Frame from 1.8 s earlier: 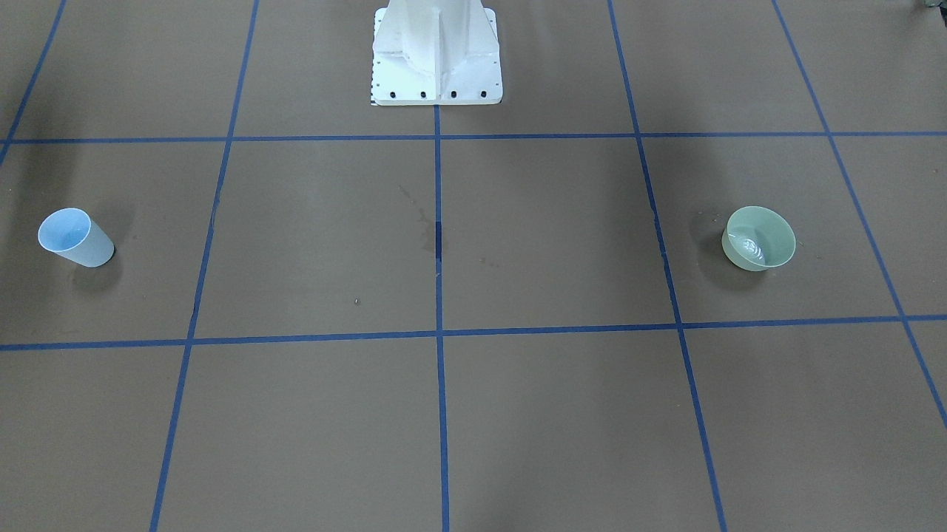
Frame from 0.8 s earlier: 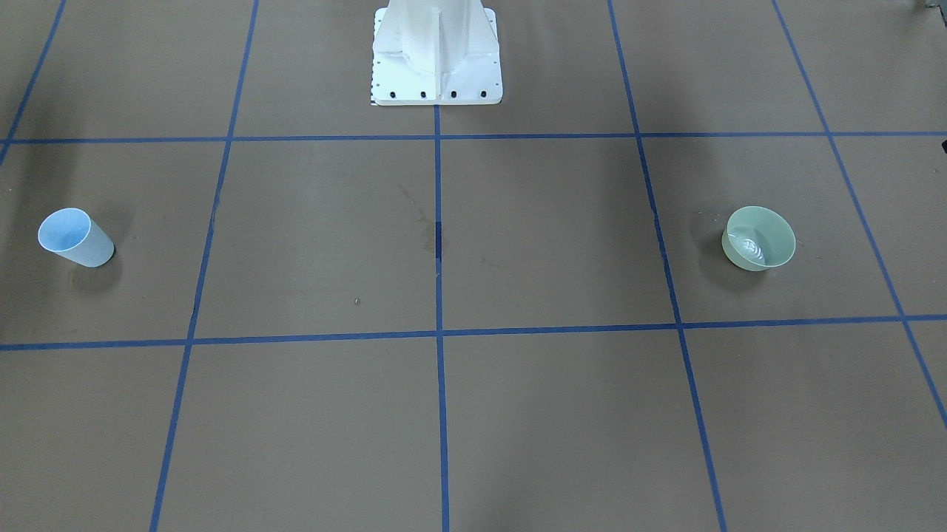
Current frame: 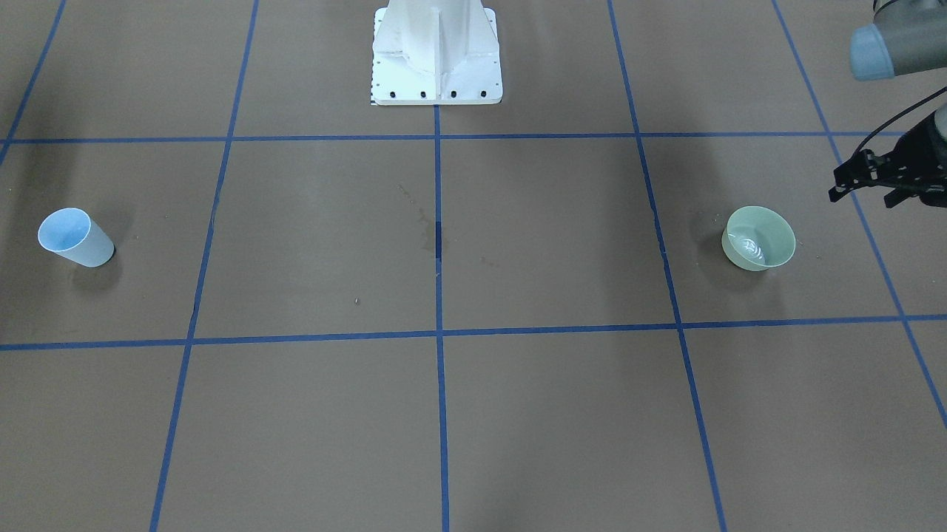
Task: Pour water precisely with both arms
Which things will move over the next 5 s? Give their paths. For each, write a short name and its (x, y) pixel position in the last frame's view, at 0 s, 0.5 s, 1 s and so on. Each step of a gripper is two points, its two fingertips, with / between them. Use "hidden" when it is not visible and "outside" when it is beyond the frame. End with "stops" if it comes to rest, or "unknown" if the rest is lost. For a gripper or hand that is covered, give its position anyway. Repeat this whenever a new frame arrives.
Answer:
pale green bowl: (759, 239) (759, 239) (759, 239) (759, 239) (732, 240) (666, 242) (601, 243) (540, 240) (479, 237) (429, 235) (430, 235)
robot's left gripper: (875, 208)/(823, 202) (828, 234)/(779, 229) (811, 238)/(765, 233) (805, 238)/(764, 234) (780, 237)/(776, 236) (743, 239)/(741, 239) (605, 238)/(604, 238) (480, 225)/(479, 226) (467, 224)/(465, 224) (466, 229)/(455, 229) (486, 228)/(441, 226)

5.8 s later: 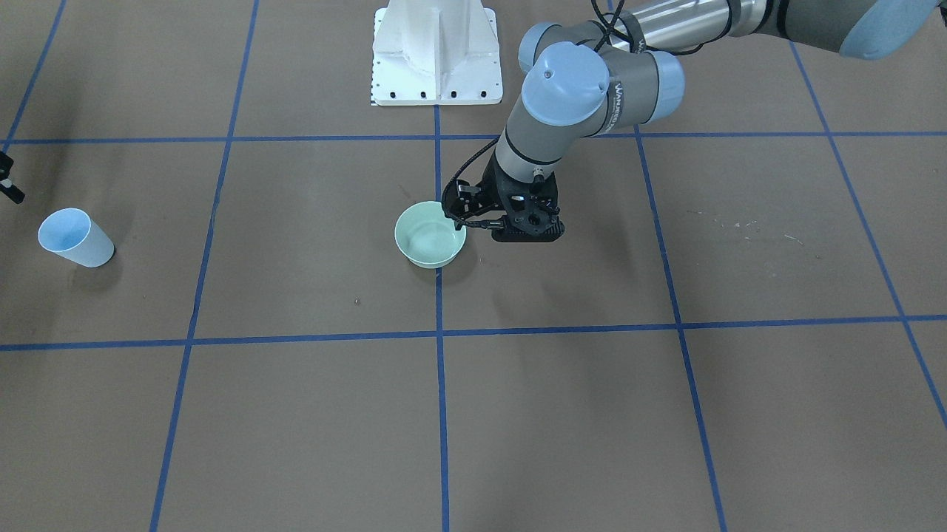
light blue cup: (75, 238) (75, 238) (75, 238) (75, 238) (75, 238) (75, 238) (75, 238) (75, 238) (78, 239) (88, 241) (116, 243)
robot's left gripper: (512, 225)/(459, 224) (518, 229)/(465, 229) (553, 249)/(498, 251) (570, 258)/(515, 260) (572, 259)/(517, 261) (577, 261)/(521, 264) (578, 261)/(522, 264) (581, 262)/(526, 266) (586, 263)/(530, 268) (587, 264)/(531, 268) (601, 266)/(545, 270)
robot's right gripper: (17, 198)/outside (32, 169)/outside (35, 174)/outside (52, 189)/(1, 220) (91, 204)/(43, 235) (93, 210)/(47, 241) (95, 217)/(46, 248) (97, 223)/(48, 253) (97, 228)/(51, 257) (101, 232)/(62, 257) (128, 244)/(92, 269)

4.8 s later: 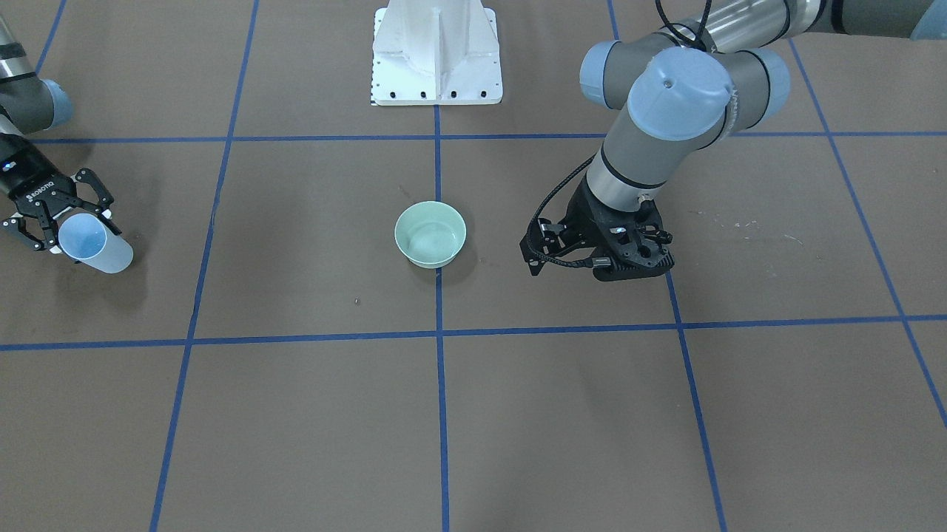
light blue cup: (95, 242) (155, 243) (215, 244) (286, 228) (365, 199) (374, 186) (375, 189) (376, 192) (379, 197) (383, 203) (382, 204)
robot's left gripper: (590, 264)/(534, 268) (634, 269)/(578, 272) (675, 282)/(618, 283) (712, 298)/(655, 300) (731, 302)/(673, 304) stops
robot's right gripper: (113, 236)/(77, 261) (163, 257)/(126, 282) (222, 256)/(182, 281) (344, 214)/(308, 231) (391, 198)/(358, 211) (386, 190)/(355, 199) (382, 191)/(356, 201) (383, 194)/(362, 203) (381, 197)/(363, 207) (390, 203)/(372, 214) (389, 204)/(374, 216)

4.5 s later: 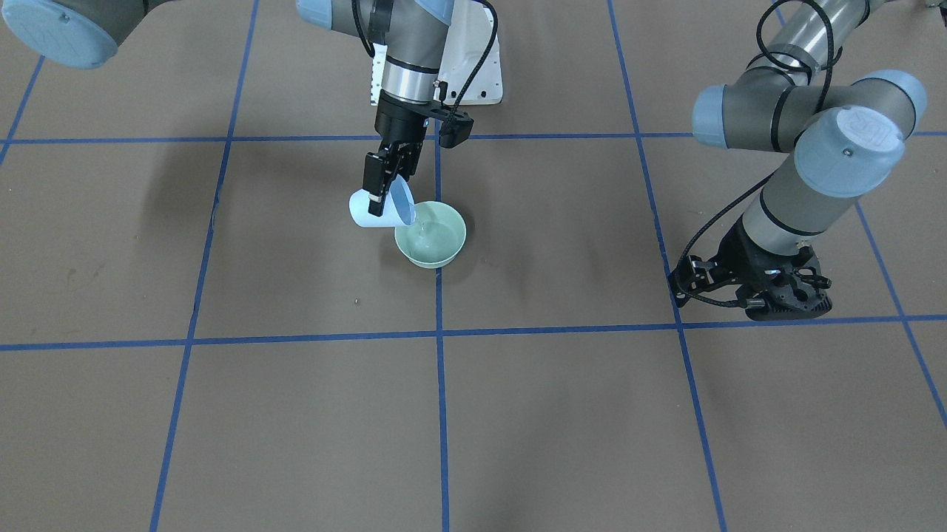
light blue cup: (383, 204) (382, 205) (381, 205) (382, 203) (384, 199) (348, 199) (228, 208) (107, 216) (77, 220) (66, 223) (55, 226)
robot's right gripper: (390, 203)/(373, 215) (389, 203)/(374, 215) (386, 203)/(373, 215) (399, 204)/(383, 217) (401, 201)/(375, 213) (360, 190)/(326, 203) (239, 198)/(199, 214) (123, 213)/(82, 231) (81, 217)/(42, 236) (72, 220)/(34, 239) (73, 223)/(34, 242)

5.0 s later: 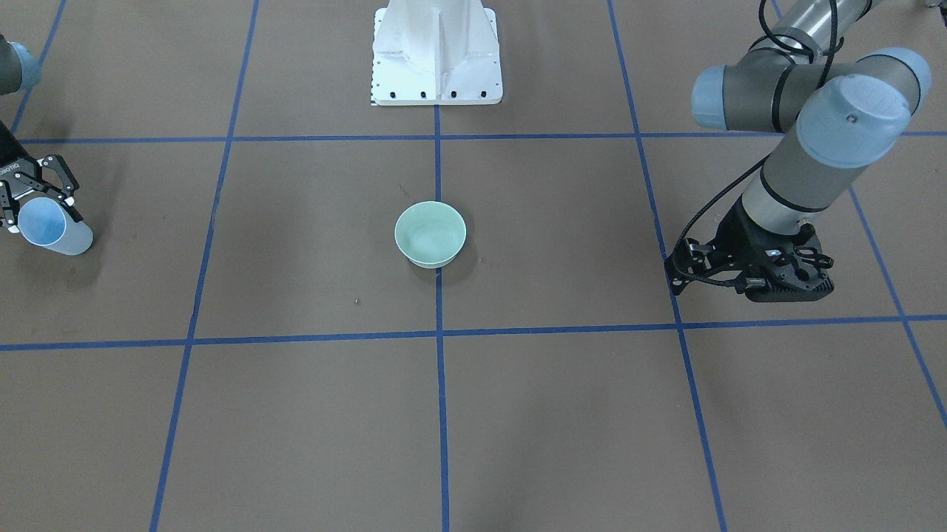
pale green bowl: (431, 235) (431, 235) (431, 235) (431, 235) (431, 235) (431, 235) (431, 235) (431, 235) (431, 235) (431, 235) (450, 236)
robot's left gripper: (733, 289)/(675, 289) (733, 289)/(675, 289) (733, 289)/(674, 289) (732, 283)/(673, 283) (732, 278)/(672, 278) (711, 274)/(653, 276) (592, 235)/(539, 238) (515, 219)/(465, 219) (491, 228)/(448, 227) (478, 232)/(449, 231) (463, 229)/(462, 229)
robot's right gripper: (73, 223)/(34, 242) (73, 222)/(31, 242) (71, 211)/(18, 238) (60, 188)/(9, 218) (27, 168)/outside outside outside outside outside outside outside

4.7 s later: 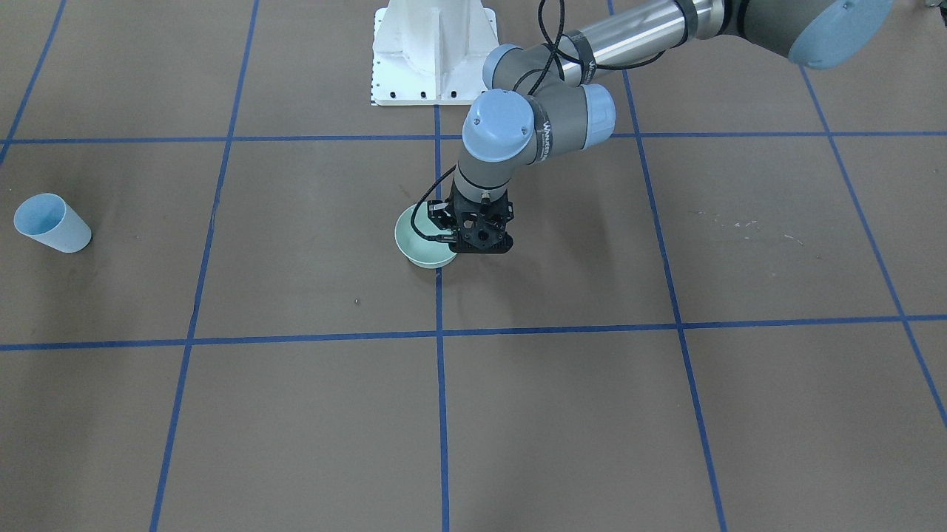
pale green bowl: (431, 235) (462, 236) (518, 235) (620, 231) (722, 226) (766, 227) (770, 231) stops
robot's left gripper: (468, 233)/(457, 233) (469, 228)/(467, 228) (558, 238)/(557, 238) (697, 241)/(696, 241) (775, 232)/(774, 232) (801, 232)/(800, 232) (804, 235)/(801, 234) (841, 240)/(797, 231) outside/(904, 234) outside outside

